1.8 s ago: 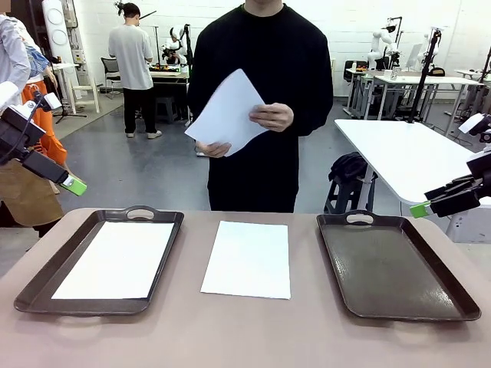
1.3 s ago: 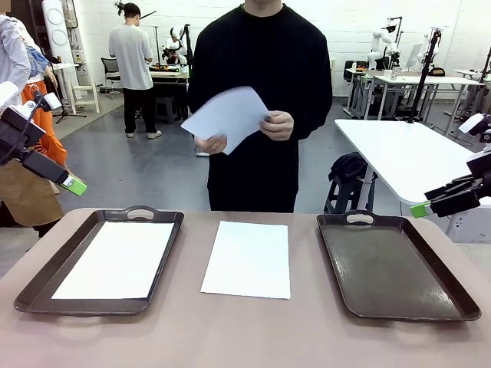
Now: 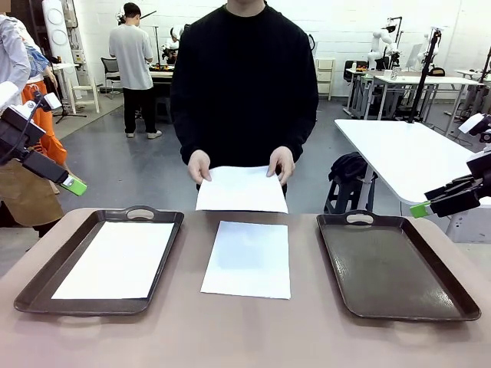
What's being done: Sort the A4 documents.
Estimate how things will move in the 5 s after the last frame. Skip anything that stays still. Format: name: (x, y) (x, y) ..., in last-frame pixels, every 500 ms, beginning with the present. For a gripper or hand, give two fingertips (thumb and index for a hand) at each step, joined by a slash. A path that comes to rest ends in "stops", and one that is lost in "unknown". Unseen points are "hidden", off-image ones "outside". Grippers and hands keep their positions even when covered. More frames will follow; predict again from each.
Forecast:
white A4 sheet: (241, 189) (239, 203) (239, 204) (237, 203) (236, 202) (236, 200) (240, 201) (242, 203) stops
hand on the left: (210, 180)/(203, 185) (206, 192)/(199, 196) (208, 193)/(200, 197) (209, 191)/(200, 195) (209, 190)/(201, 193) (210, 188)/(202, 192) (213, 188)/(204, 192) (215, 190)/(205, 194) stops
hand on the right: (269, 176)/(279, 182) (338, 195)/(362, 202) (355, 199)/(384, 207) (359, 201)/(387, 209) (359, 203)/(386, 212) (358, 203)/(386, 212) (362, 204)/(389, 212) stops
robot's right gripper: (428, 198)/(414, 212) (428, 198)/(414, 212) (428, 198)/(414, 212) (428, 198)/(414, 212) (394, 211)/(385, 208) (334, 227)/(324, 208) (299, 226)/(293, 202) (273, 216)/(269, 190) (270, 215)/(268, 193) (267, 209)/(266, 198) (266, 205)/(266, 204)

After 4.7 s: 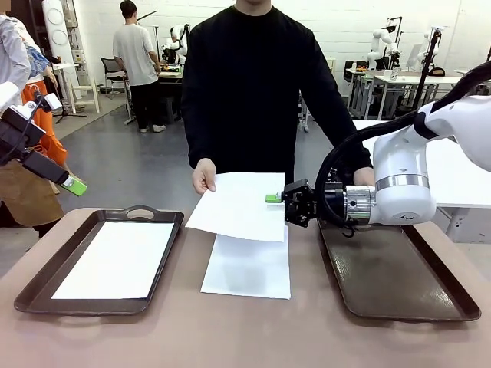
white A4 sheet: (241, 205) (241, 207) (242, 210) (246, 214) (257, 224) (260, 227) (284, 229) (322, 237) (341, 247) (357, 254) (371, 258)
hand on the left: (214, 190)/(206, 195) (212, 192)/(207, 197) (209, 193)/(208, 199) (207, 193)/(211, 199) (207, 195)/(212, 200) (207, 203)/(206, 208) stops
robot's right gripper: (266, 207)/(266, 201) (266, 204)/(265, 204) (265, 204)/(265, 204) (265, 204)/(265, 204) (265, 204)/(265, 204) (265, 204)/(265, 204) (285, 208)/(285, 208) (331, 226)/(331, 226) (353, 228)/(353, 228) (371, 244)/(371, 243) (397, 248)/(397, 248)

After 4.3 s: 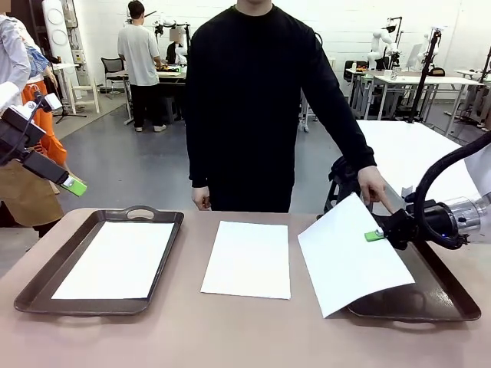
white A4 sheet: (351, 252) (365, 256) (379, 260) (383, 261) (385, 262) (389, 264) (393, 265) (392, 267) stops
hand on the right: (367, 203)/(393, 213) (368, 203)/(394, 213) (369, 203)/(395, 214) (369, 203)/(395, 214) (369, 203)/(395, 214) (369, 203)/(395, 214) (370, 203)/(395, 214) (335, 201)/(351, 208) (301, 200)/(307, 203) (292, 201)/(295, 204) (291, 200)/(293, 204)
robot's right gripper: (364, 236)/(364, 236) (385, 249)/(385, 248) (406, 247)/(406, 247) (402, 253)/(402, 253) (409, 252)/(403, 247) (422, 257)/(407, 248) (436, 255)/(413, 250) (438, 249)/(414, 247) stops

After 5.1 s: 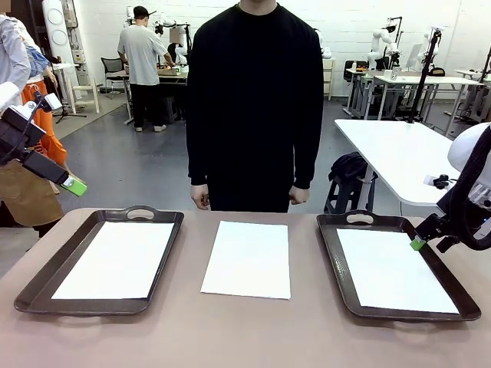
white A4 sheet: (249, 259) (249, 259) (249, 259) (249, 259) (249, 259) (249, 259) (249, 259) (249, 259) (250, 259) (250, 258) (239, 214)
hand on the left: (206, 203)/(206, 209) (206, 203)/(207, 210) (207, 204)/(207, 210) (207, 204)/(207, 210) (208, 204)/(207, 210) (209, 203)/(209, 208) (213, 192)/(216, 196) (219, 216)/(212, 226) (226, 220)/(219, 225) (229, 222)/(220, 227) (219, 193)/(210, 199)
hand on the right: (291, 200)/(293, 204) (291, 200)/(293, 204) (291, 201)/(293, 205) (291, 201)/(293, 205) (291, 201)/(293, 205) (291, 198)/(293, 202) (286, 181)/(292, 186) (282, 220)/(295, 233) (279, 222)/(291, 234) (278, 222)/(290, 234) (271, 196)/(278, 204)
robot's right gripper: (438, 249)/(414, 247) (463, 190)/(441, 195) (444, 159)/(435, 164) (420, 165)/(420, 168) (423, 166)/(424, 168) stops

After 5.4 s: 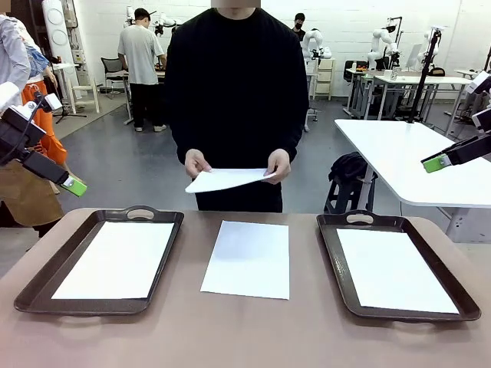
white A4 sheet: (231, 178) (230, 171) (229, 164) (229, 164) (229, 164) (229, 163) (230, 167) (230, 172) (230, 173) (233, 169) (237, 167)
hand on the left: (211, 170)/(201, 176) (211, 166)/(201, 170) (211, 161)/(201, 164) (208, 161)/(198, 163) (207, 161)/(196, 163) (207, 159)/(196, 161) (209, 161)/(198, 163) (208, 163)/(197, 165) (209, 164)/(197, 166) (212, 161)/(199, 164) (216, 160)/(203, 163)
hand on the right: (265, 175)/(269, 180) (264, 169)/(268, 175) (264, 163)/(268, 169) (267, 162)/(271, 169) (298, 176)/(308, 184) (344, 198)/(366, 205) (364, 206)/(391, 216) (365, 206)/(392, 217) (367, 205)/(395, 215) stops
robot's right gripper: (423, 166)/(425, 169) (423, 166)/(425, 169) (423, 166)/(425, 169) (423, 166)/(425, 169) (423, 166)/(425, 169) (423, 166)/(425, 169) (423, 166)/(425, 169) (423, 166)/(424, 168) (394, 167)/(397, 159) (347, 175)/(350, 152) (306, 191)/(308, 161)

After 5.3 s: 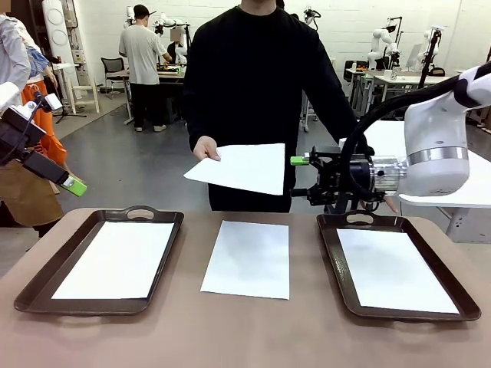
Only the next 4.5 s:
white A4 sheet: (242, 168) (245, 170) (246, 173) (246, 175) (243, 175) (243, 173) (241, 179) (243, 179) stops
hand on the left: (219, 159)/(206, 163) (222, 161)/(209, 165) (221, 163)/(208, 166) (220, 164)/(207, 168) (219, 164)/(206, 168) (219, 164)/(206, 168) (216, 166)/(204, 171) (210, 186)/(204, 191) (204, 201)/(203, 207) (201, 202)/(199, 207)
robot's right gripper: (290, 193)/(290, 163) (277, 189)/(277, 158) (273, 188)/(273, 158) (269, 179)/(269, 159) (267, 173)/(267, 168) (267, 173)/(267, 172) stops

